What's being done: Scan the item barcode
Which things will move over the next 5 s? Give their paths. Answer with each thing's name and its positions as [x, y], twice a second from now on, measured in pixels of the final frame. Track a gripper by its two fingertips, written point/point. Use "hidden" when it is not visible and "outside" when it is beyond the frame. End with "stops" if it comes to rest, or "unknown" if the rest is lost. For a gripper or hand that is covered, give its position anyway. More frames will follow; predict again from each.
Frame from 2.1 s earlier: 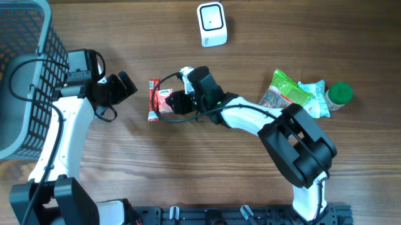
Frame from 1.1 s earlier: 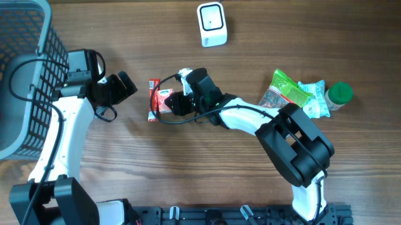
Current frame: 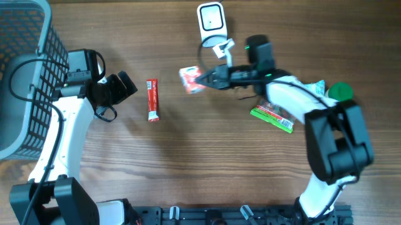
small pink tissue packet: [192, 80] [227, 78] [246, 88] [253, 101] [253, 92] [254, 82] [246, 31] hidden hidden hidden hidden
robot's right gripper: [198, 82]/[198, 82] [236, 79]/[236, 79] [251, 89]/[251, 90] [257, 102]/[257, 101] [256, 90]/[256, 90] [256, 85]/[257, 85] [265, 14]/[266, 14] outside [219, 14]/[220, 13] [218, 19]/[219, 18] [236, 21]/[237, 20]

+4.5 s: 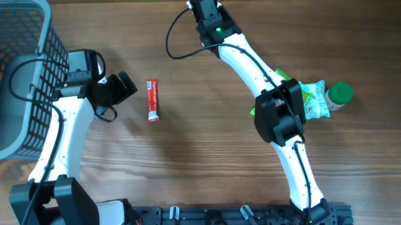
small pink tissue packet: hidden hidden [283, 96] [293, 116] [298, 123] stops
long red stick sachet: [153, 100] [153, 100] [153, 100] [153, 100] [153, 100] [153, 100] hidden hidden hidden [210, 111] [213, 110]
robot's right gripper: [218, 19]/[219, 18] [236, 21]/[237, 20] [280, 74]/[281, 74] [275, 99]/[293, 100] [230, 88]/[247, 89] [164, 92]/[180, 90] [145, 106]/[157, 104] [154, 114]/[156, 113] [187, 112]/[187, 112] [212, 125]/[218, 122] [212, 113]/[225, 108]

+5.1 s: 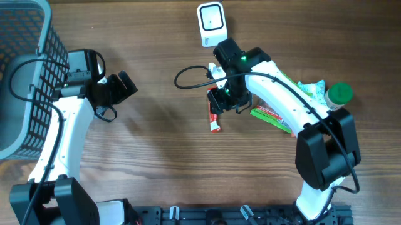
long red stick sachet: [214, 109] [214, 109] [214, 109] [214, 102] [217, 110] [217, 95] [237, 39] hidden [222, 7] [222, 11] [225, 17]
robot's right gripper: [211, 112]/[225, 107] [212, 122]/[224, 120] [215, 122]/[215, 122] [220, 117]/[220, 117] [225, 132]/[225, 131] [225, 115]/[225, 115] [241, 65]/[242, 64] [238, 28]/[238, 28] [232, 15]/[232, 15] [238, 26]/[238, 25] [239, 26]/[239, 26]

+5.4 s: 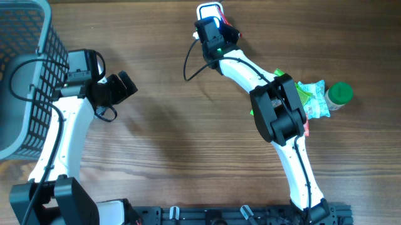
long red stick sachet: [227, 22] [227, 22] hidden [284, 88] stops
robot's right gripper: [232, 32]/[233, 32] [232, 33]/[232, 33] [258, 47]/[259, 46] [279, 95]/[282, 95] [269, 96]/[289, 95] [268, 69]/[299, 68] [267, 58]/[298, 57] [267, 57]/[298, 55] [273, 48]/[307, 46] [298, 41]/[342, 37] [337, 79]/[395, 76]

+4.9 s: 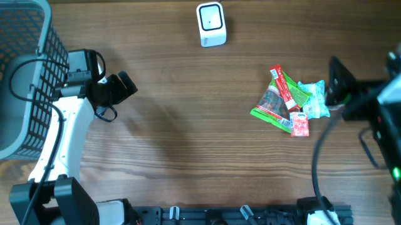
robot's left gripper: [108, 103]/[133, 86] [108, 103]/[133, 86] [108, 103]/[133, 86] [108, 103]/[133, 86] [108, 103]/[133, 86] [108, 103]/[133, 86] [108, 103]/[133, 86] [98, 93]/[125, 76] [61, 117]/[97, 105] [53, 173]/[94, 174] [50, 123]/[93, 134]
robot's right gripper: [330, 65]/[385, 61] [342, 126]/[399, 124] [326, 116]/[378, 113] [294, 110]/[329, 108] [276, 120]/[311, 112] stops

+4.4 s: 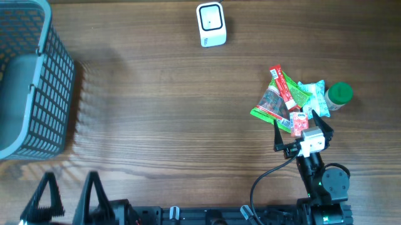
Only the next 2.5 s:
robot's left gripper: [51, 168]/[92, 166] [52, 135]/[94, 142] [81, 110]/[115, 117] [99, 114]/[128, 111] [102, 123]/[128, 115] [102, 123]/[128, 115]

